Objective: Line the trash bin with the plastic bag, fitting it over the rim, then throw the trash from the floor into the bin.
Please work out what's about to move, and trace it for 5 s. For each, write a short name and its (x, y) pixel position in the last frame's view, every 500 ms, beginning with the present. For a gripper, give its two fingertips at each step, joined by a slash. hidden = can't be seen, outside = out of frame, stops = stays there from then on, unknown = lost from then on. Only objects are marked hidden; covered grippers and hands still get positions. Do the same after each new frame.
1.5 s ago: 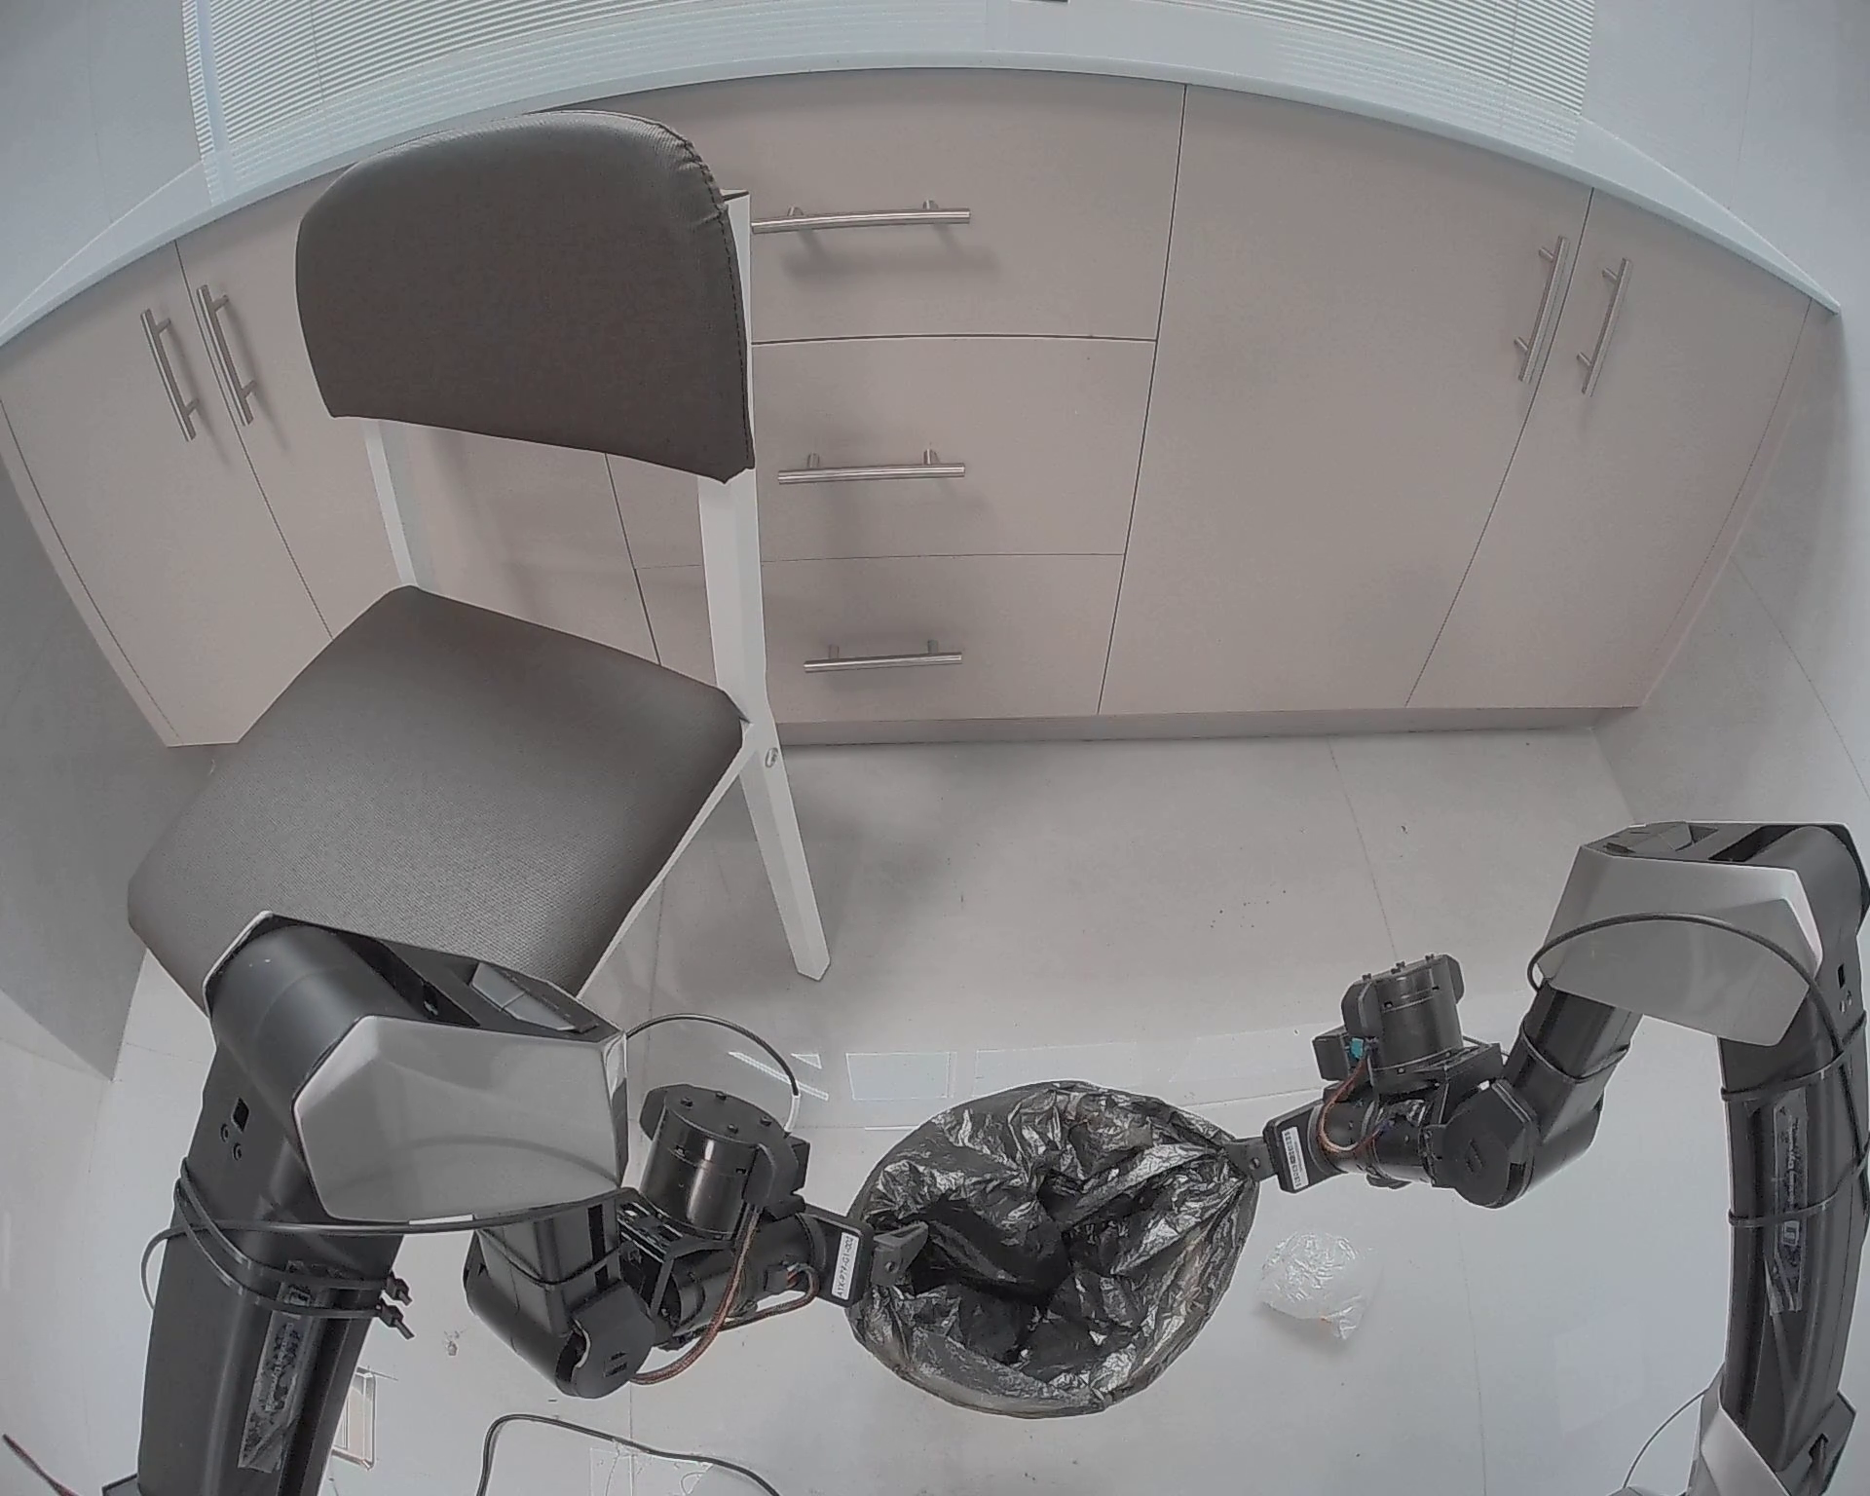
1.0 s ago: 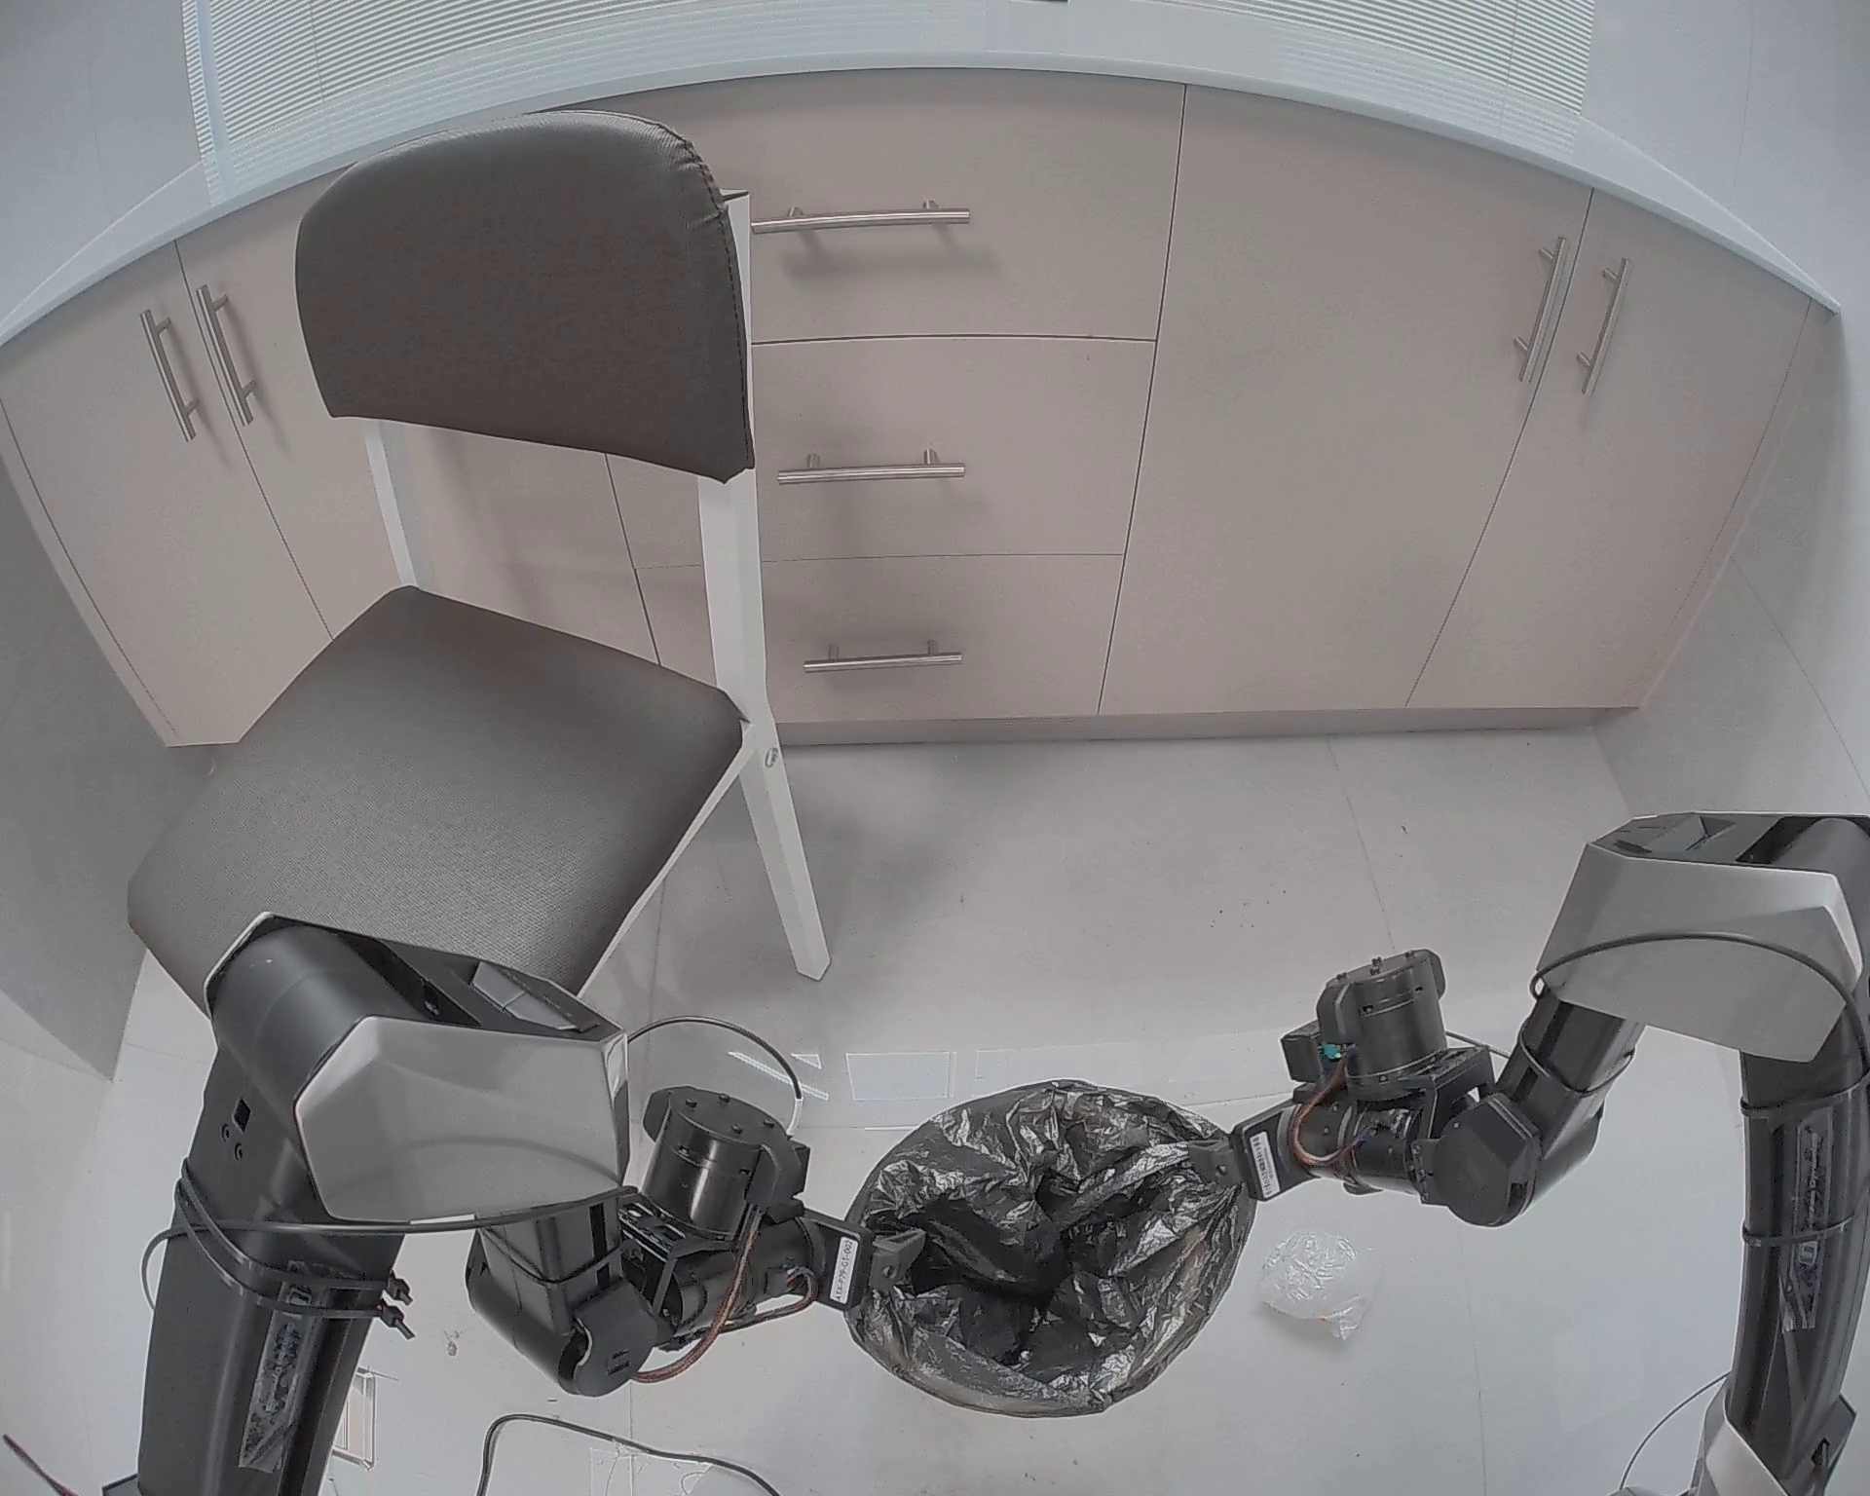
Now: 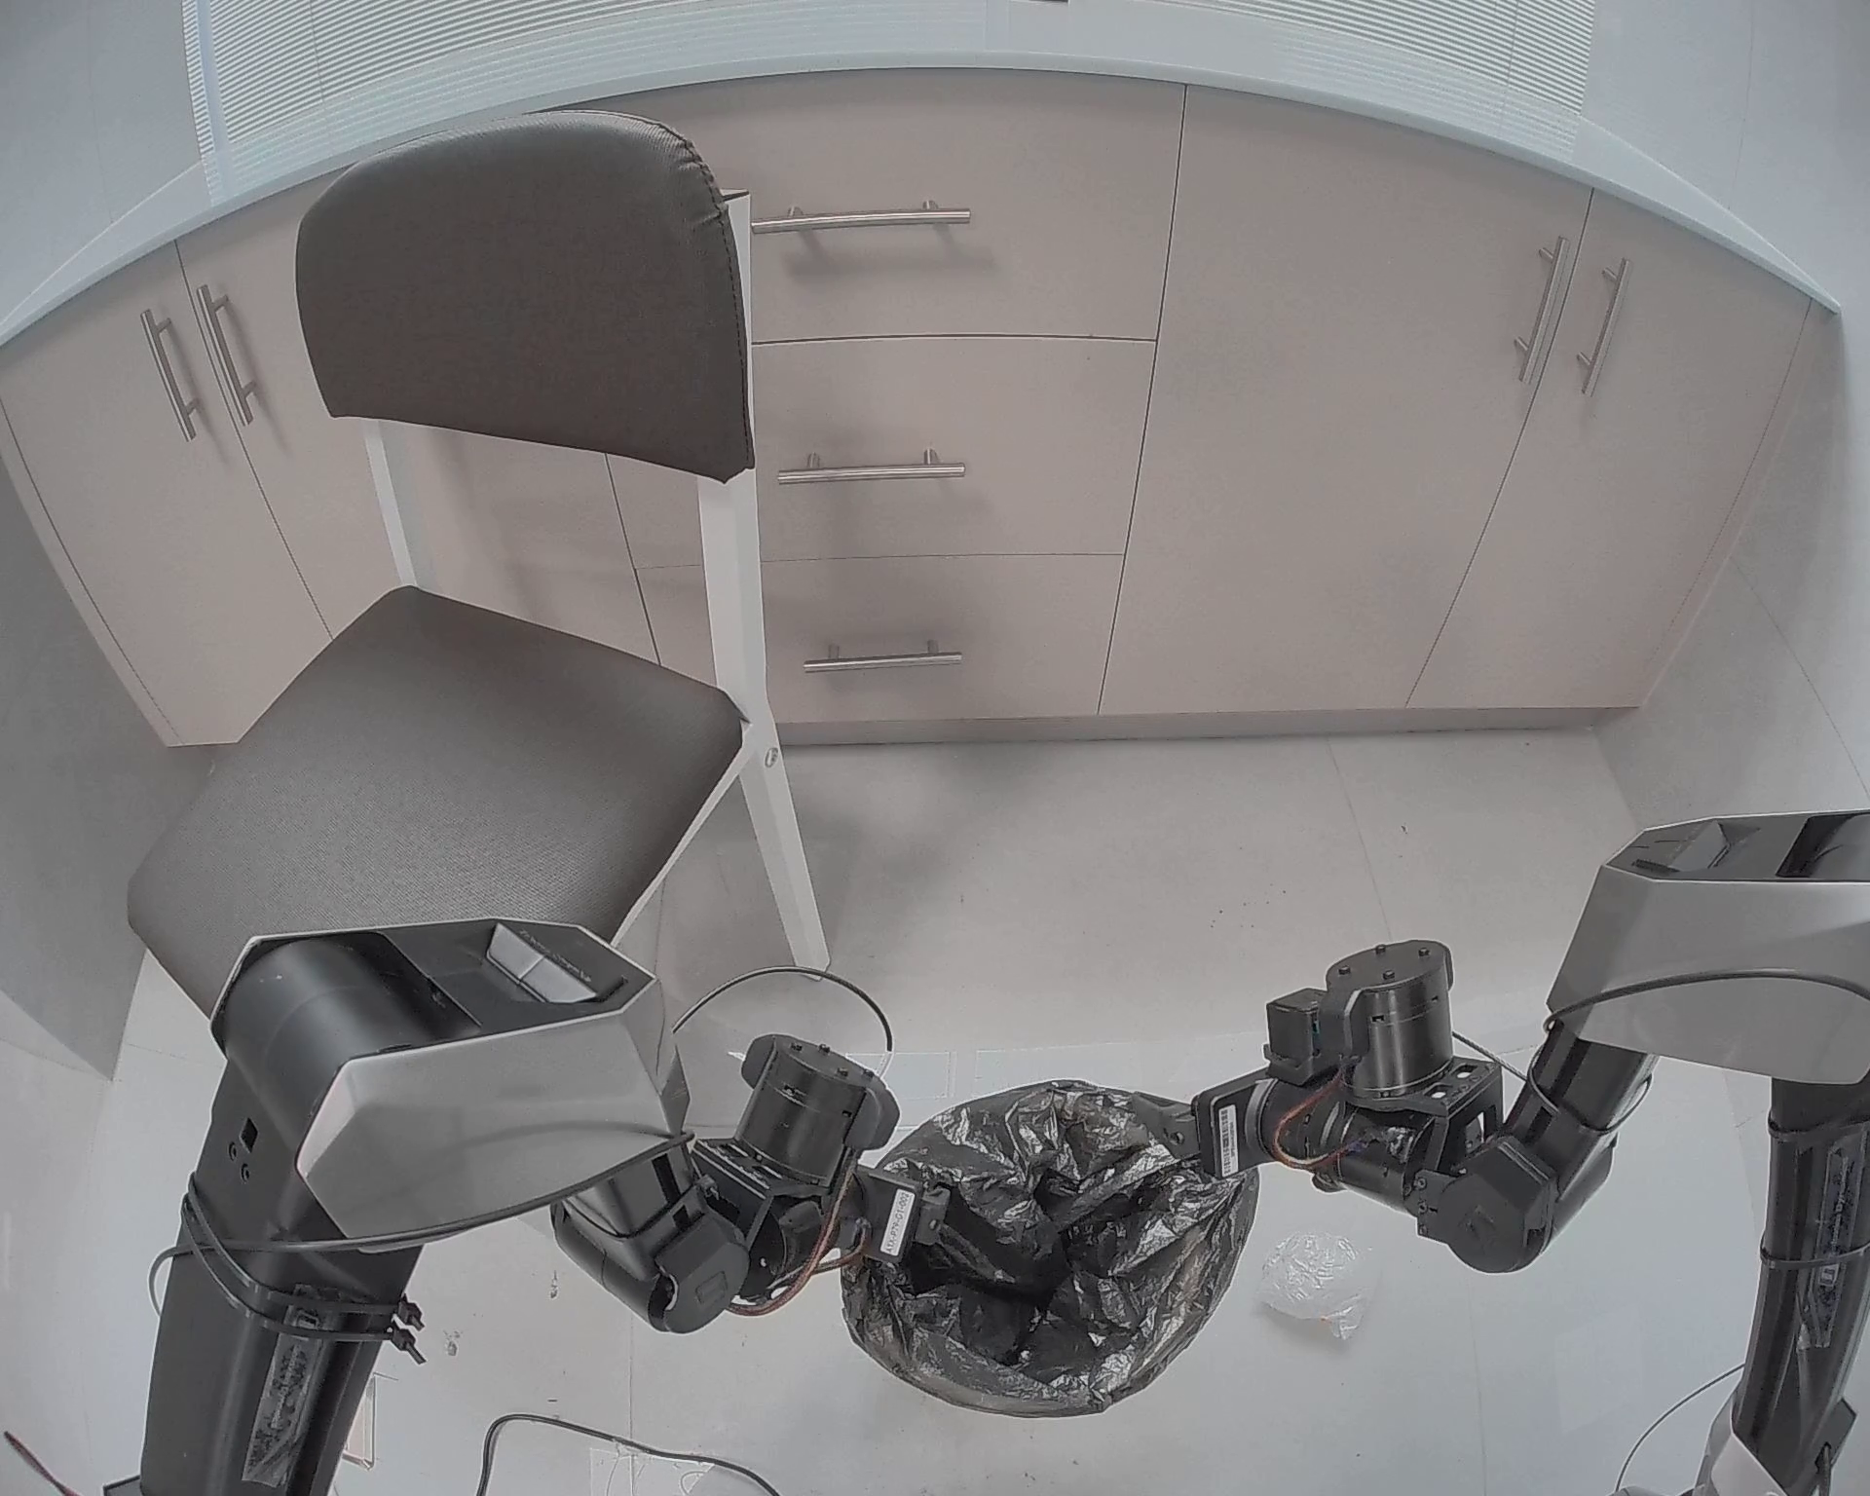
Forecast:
robot's left gripper: (807, 1155)/(938, 1196) (835, 1138)/(963, 1183) (850, 1145)/(973, 1195) (875, 1117)/(999, 1163) (893, 1091)/(1018, 1138) (875, 1129)/(1006, 1165) (847, 1255)/(989, 1284) (866, 1267)/(997, 1304) (858, 1297)/(982, 1347) (853, 1311)/(976, 1364) (852, 1313)/(974, 1368)
robot's right gripper: (1142, 1090)/(1266, 1045) (1142, 1097)/(1265, 1052) (1139, 1103)/(1261, 1058) (1137, 1108)/(1260, 1063) (1137, 1107)/(1259, 1062) (1145, 1090)/(1267, 1048) (1240, 953)/(1353, 951) (1307, 791)/(1410, 812) (1337, 1137)/(1433, 1121) (1271, 1202)/(1366, 1181) (1262, 1259)/(1354, 1217)

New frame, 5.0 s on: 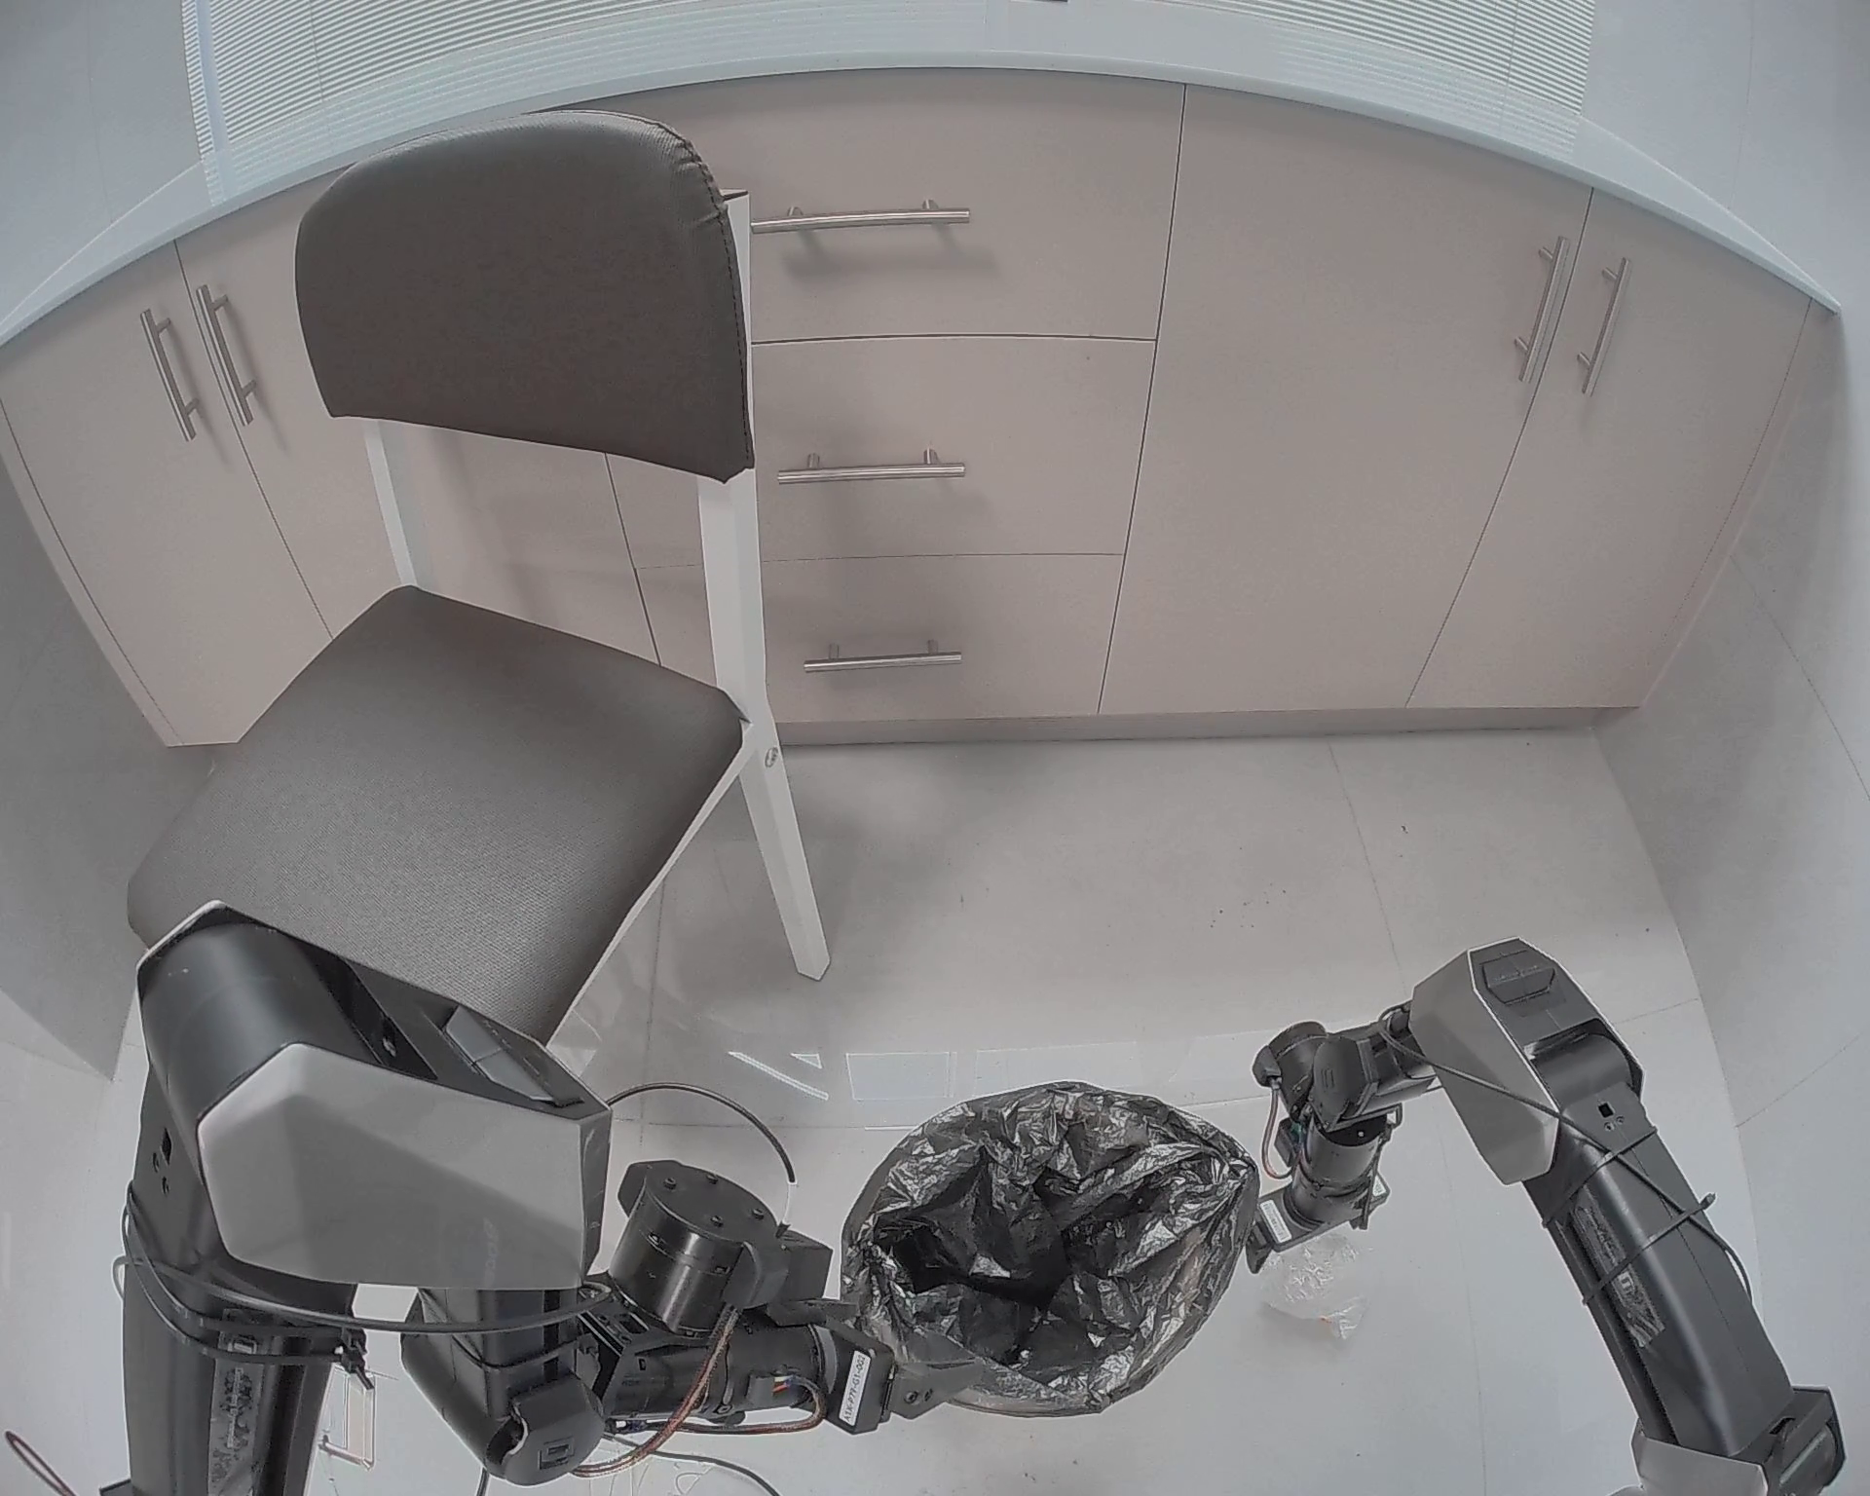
black plastic trash bag: (1049, 1245) (1049, 1245) (1049, 1245) (1049, 1245) (1049, 1245) (1049, 1245) (1049, 1245) (1049, 1233) (1046, 1160) stops
crumpled white trash: (1318, 1280) (1318, 1280) (1318, 1280) (1318, 1280) (1318, 1280) (1318, 1280) (1318, 1280) (1318, 1271) (1315, 1221) stops
robot's right gripper: (1262, 1259)/(1354, 1217) (1265, 1241)/(1352, 1191) (1265, 1236)/(1350, 1183) (1265, 1261)/(1347, 1206) (1266, 1259)/(1350, 1207) (1264, 1258)/(1350, 1210) (1265, 1258)/(1350, 1210) (1266, 1258)/(1351, 1210) (1264, 1245)/(1350, 1197) (1265, 1199)/(1349, 1149) (1275, 1204)/(1358, 1152)

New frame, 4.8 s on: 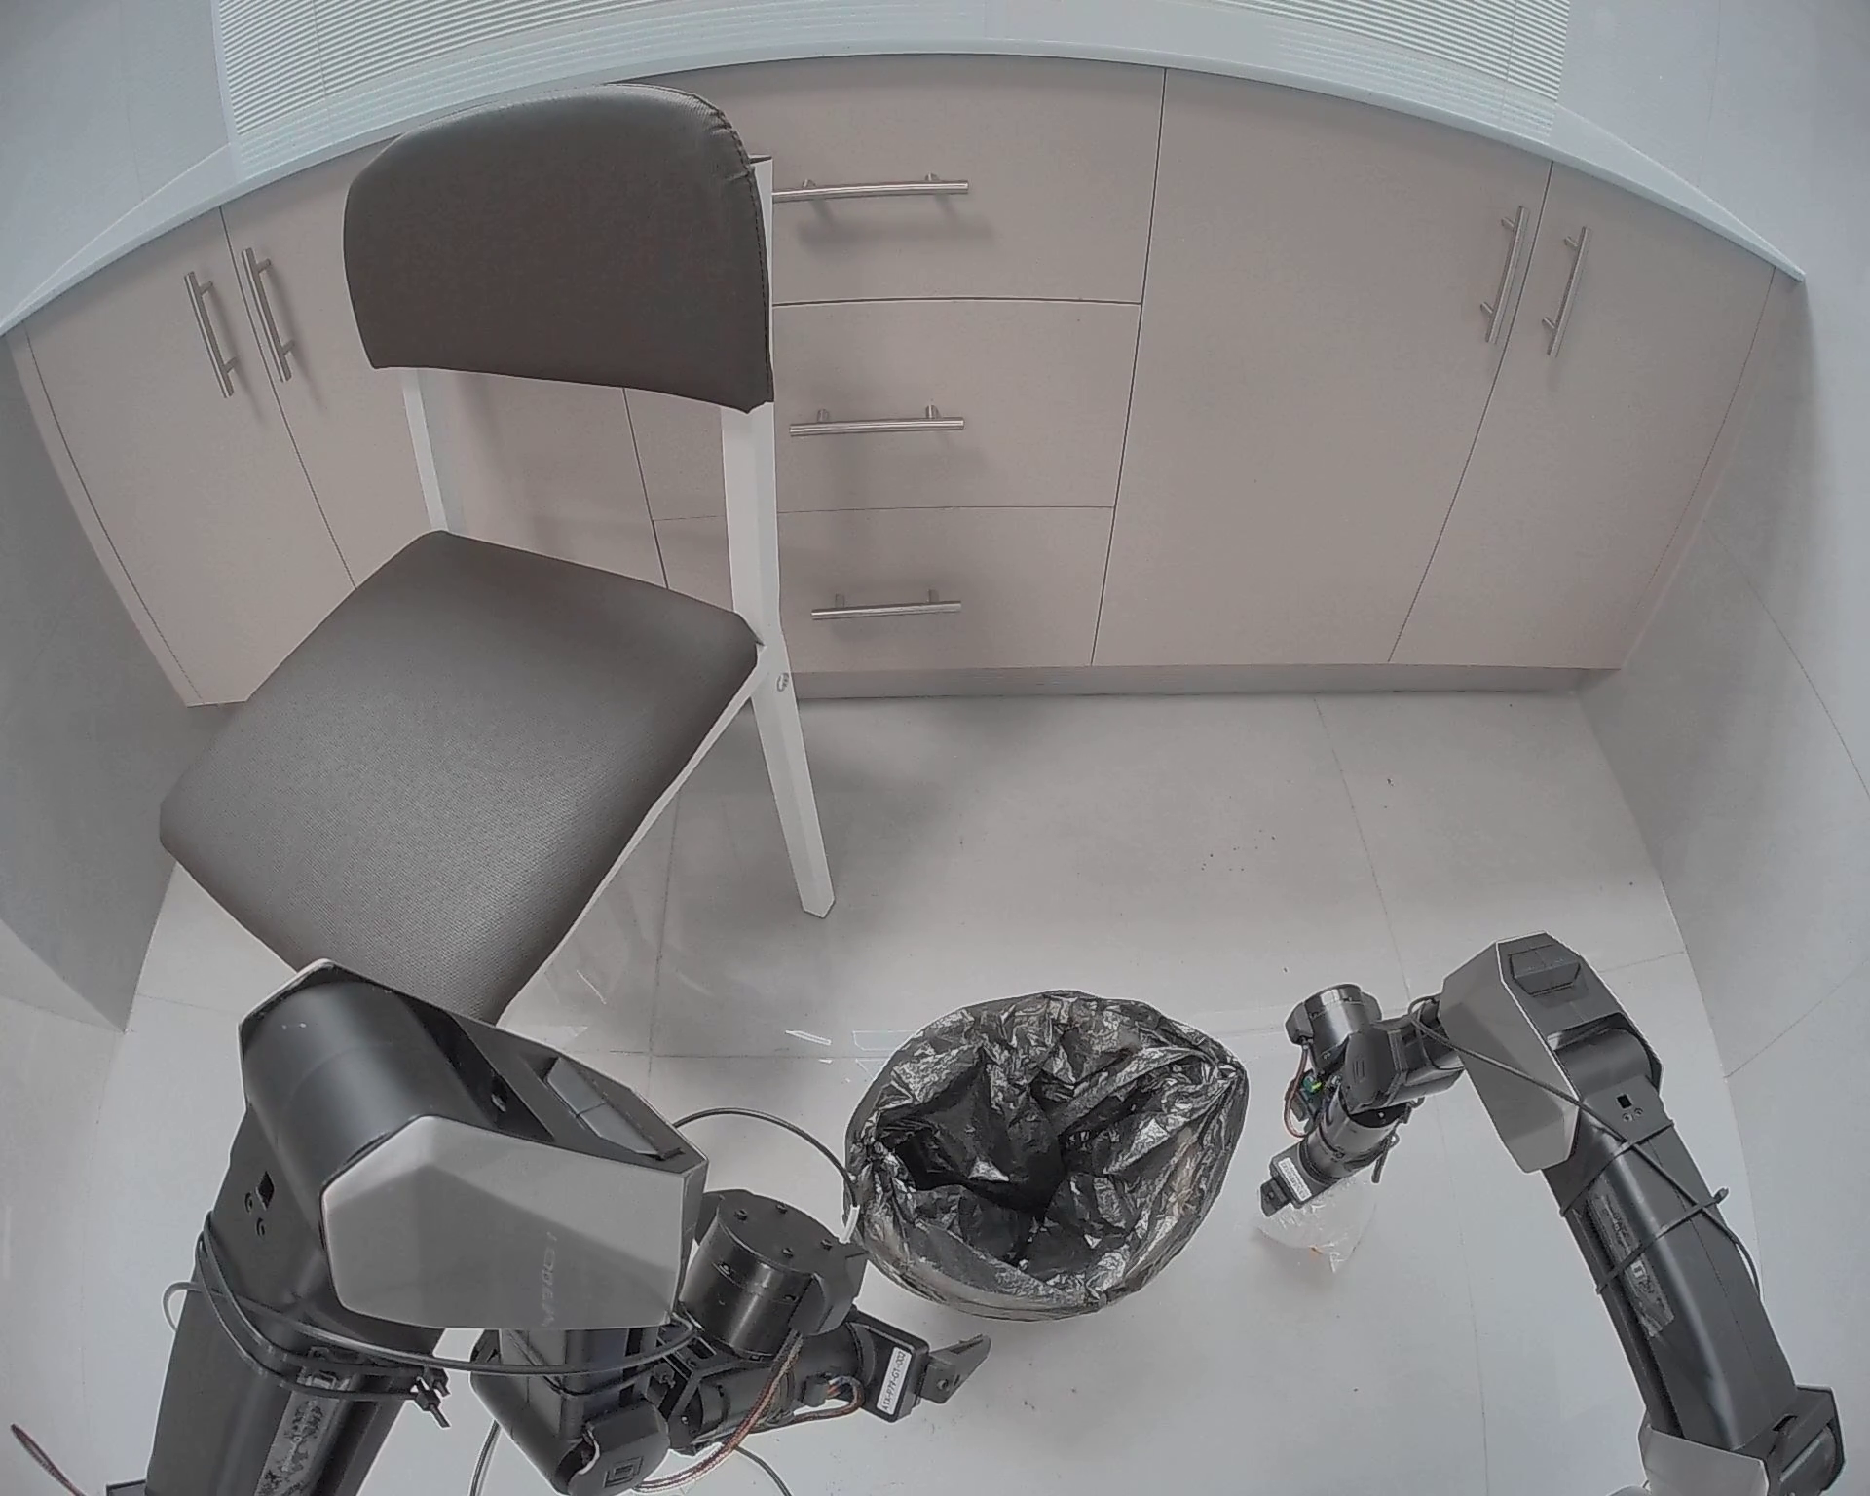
crumpled white trash: (1315, 1213) (1322, 1223) (1329, 1233) (1341, 1231) (1352, 1141) (1269, 977) (1092, 1055) (1062, 1123) (993, 1175) (991, 1184) (985, 1190)
robot's right gripper: (1275, 1204)/(1358, 1153) (1287, 1197)/(1345, 1160) (1310, 1181)/(1323, 1173) (1337, 1235)/(1350, 1227) (1361, 1104)/(1375, 1095) (1237, 904)/(1252, 887) (1031, 1022)/(1044, 999) (1036, 1094)/(1047, 1073) (1005, 1159)/(1077, 1028) (990, 1165)/(1062, 1037) (1004, 1181)/(1072, 1055)

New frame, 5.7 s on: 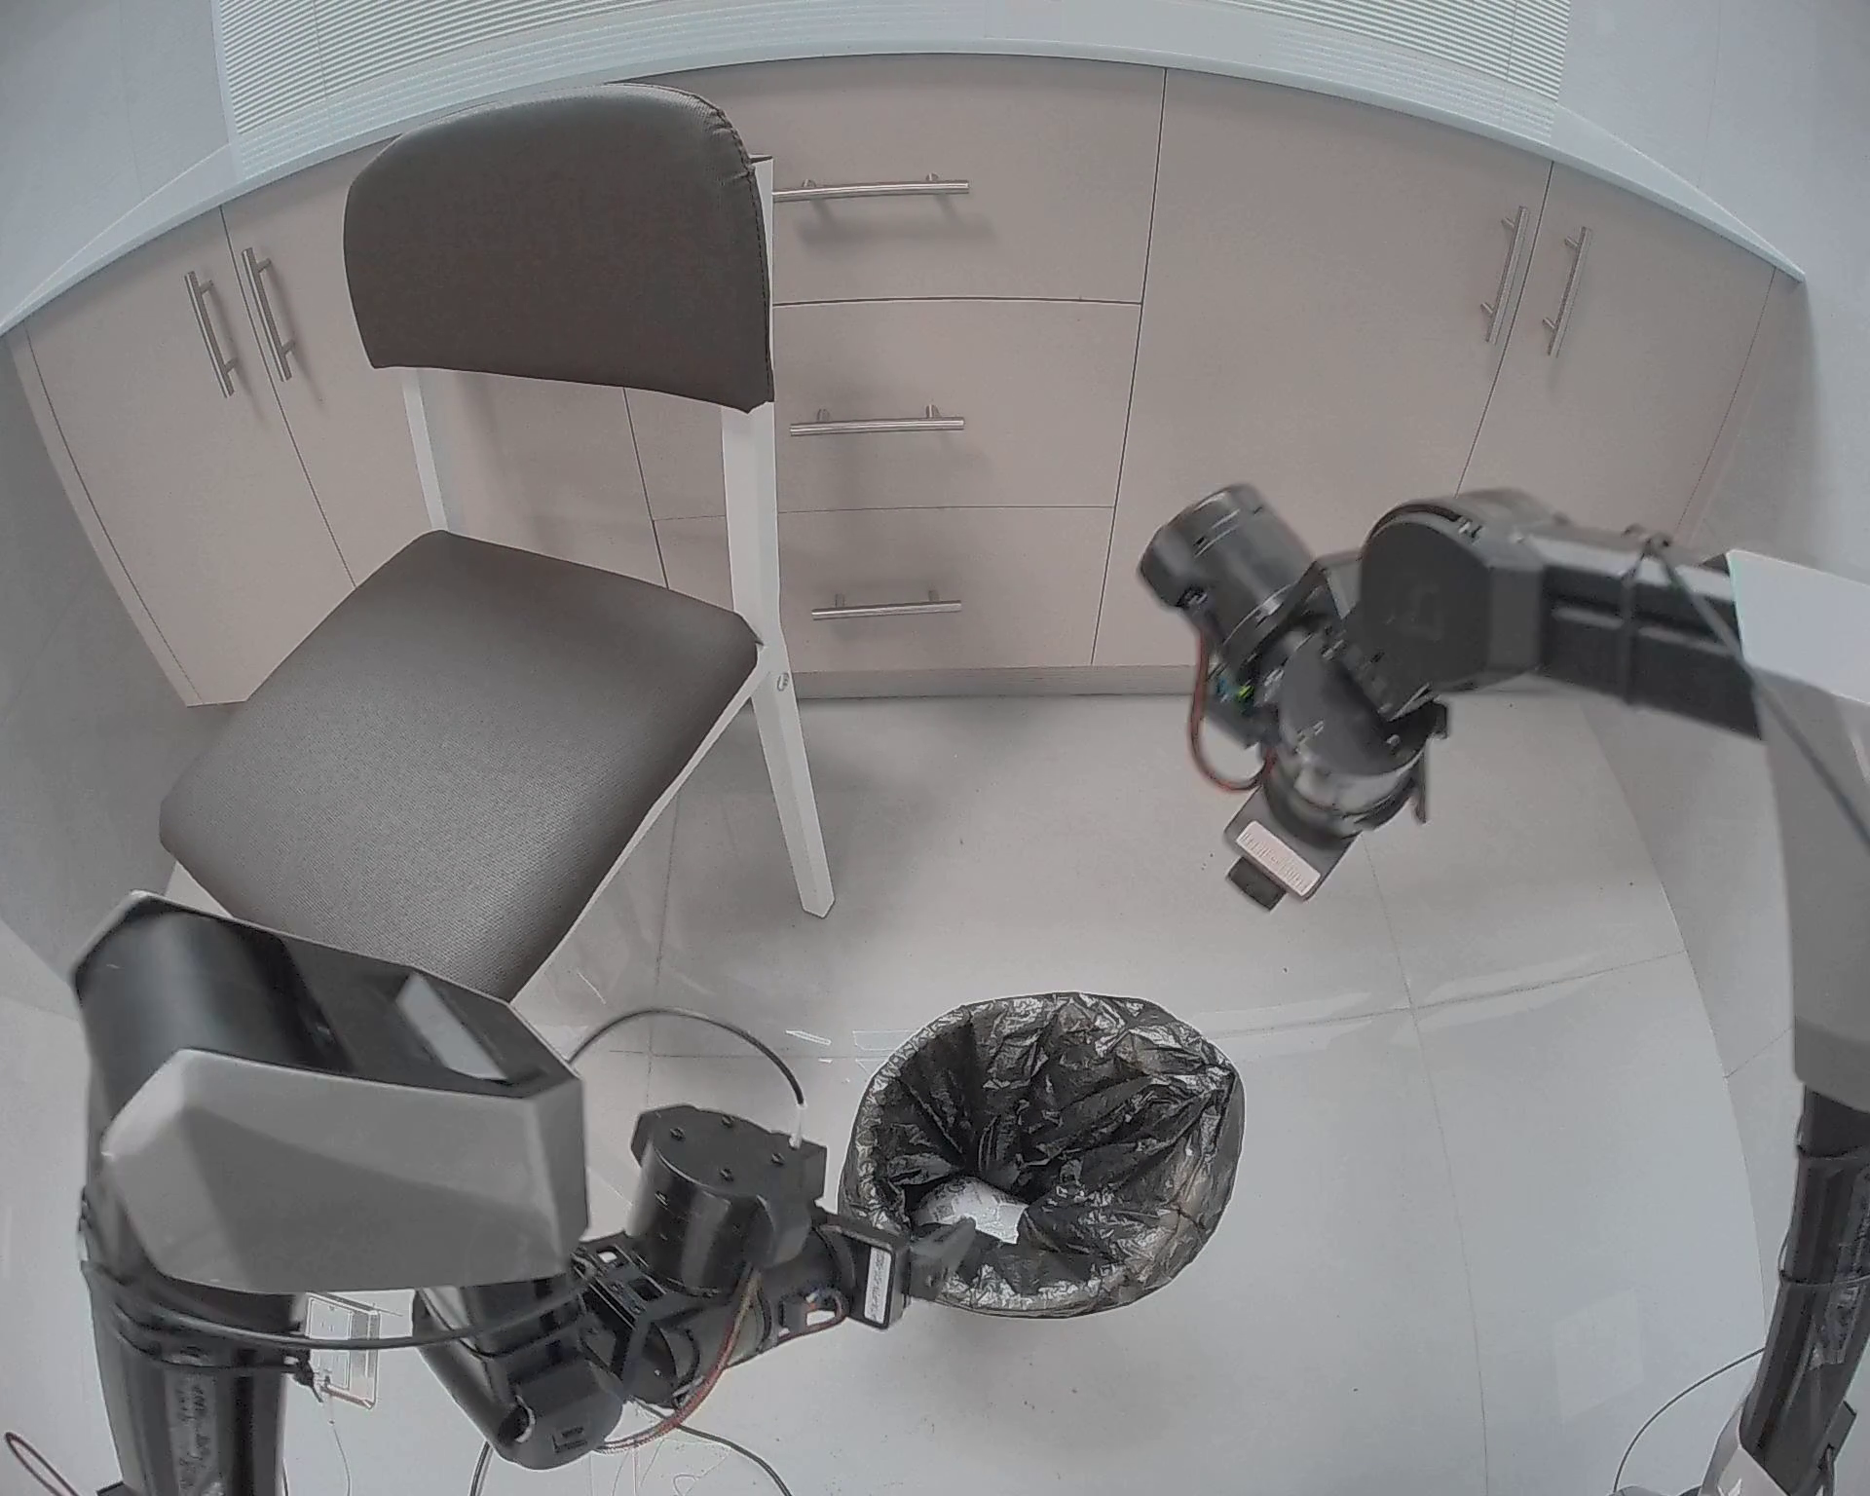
robot's left gripper: (819, 1182)/(965, 1230) (529, 857)/(715, 885) (143, 889)/(297, 921) (68, 1059)/(187, 1086) outside/(111, 1242) (36, 1256)/(159, 1285) (37, 1258)/(160, 1286) (40, 1259)/(159, 1284) (117, 1267)/(239, 1333) (126, 1269)/(263, 1353) (118, 1266)/(256, 1347)
robot's right gripper: (1263, 879)/(1365, 746) (1561, 716)/(1668, 587) (1785, 768)/outside (1519, 846)/(1662, 767) (1259, 990)/(1383, 918) (1205, 1057)/(1317, 988) (1197, 1078)/(1304, 1020) (1212, 1049)/(1321, 992) (1323, 866)/(1446, 815) (1475, 642)/(1609, 577) (1808, 528)/outside

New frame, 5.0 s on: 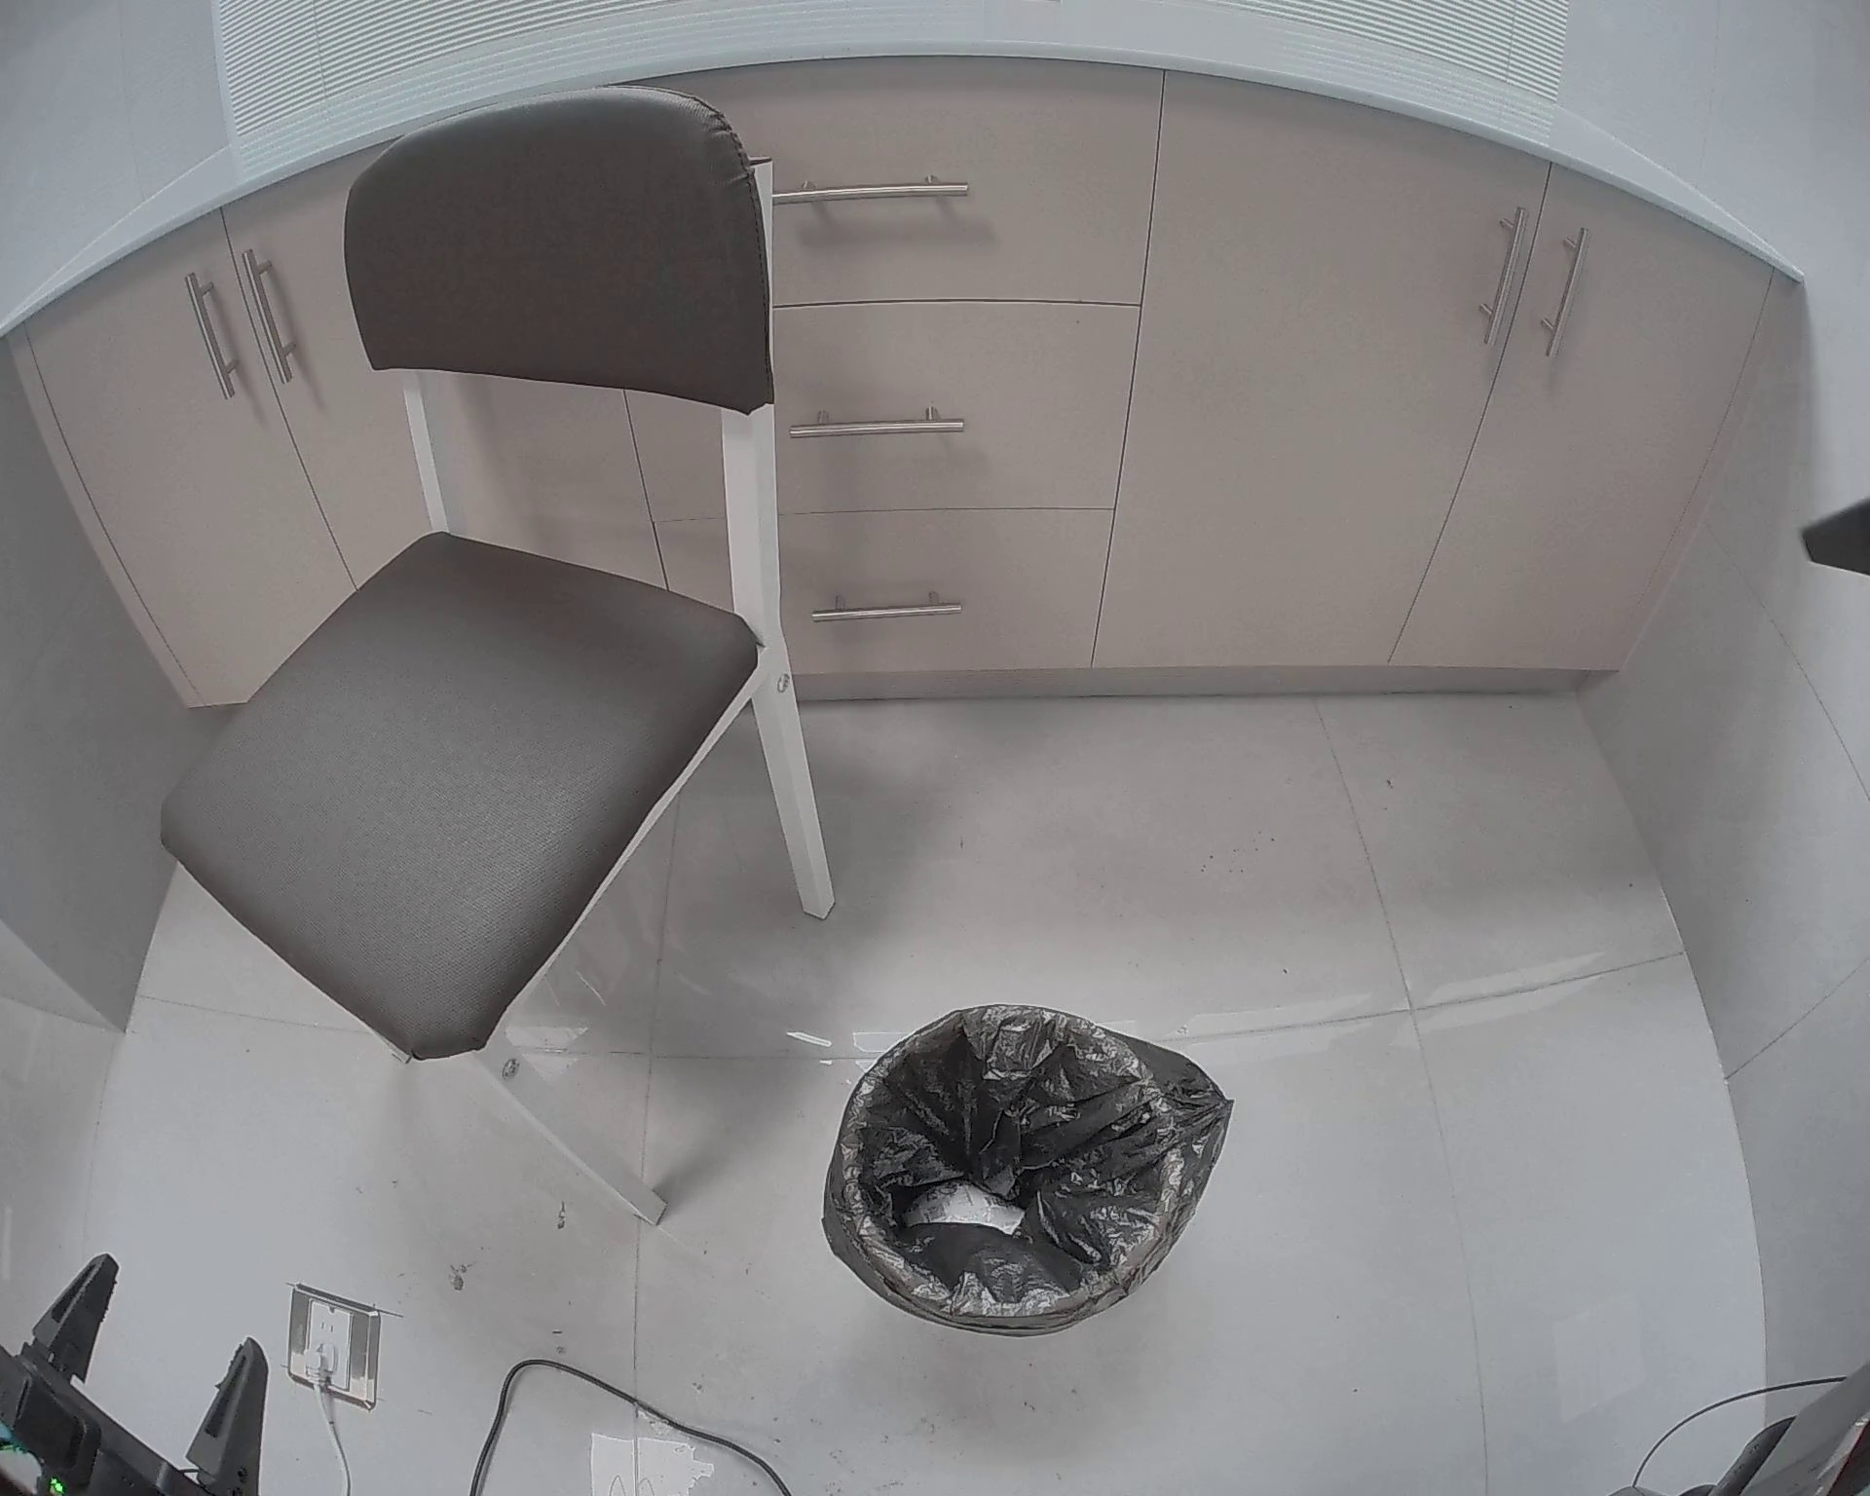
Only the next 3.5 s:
robot's left gripper: (118, 1266)/(256, 1347) (86, 1253)/(221, 1325) stops
robot's right gripper: (1808, 528)/outside outside outside outside outside outside outside (1730, 1298)/(1849, 1182)

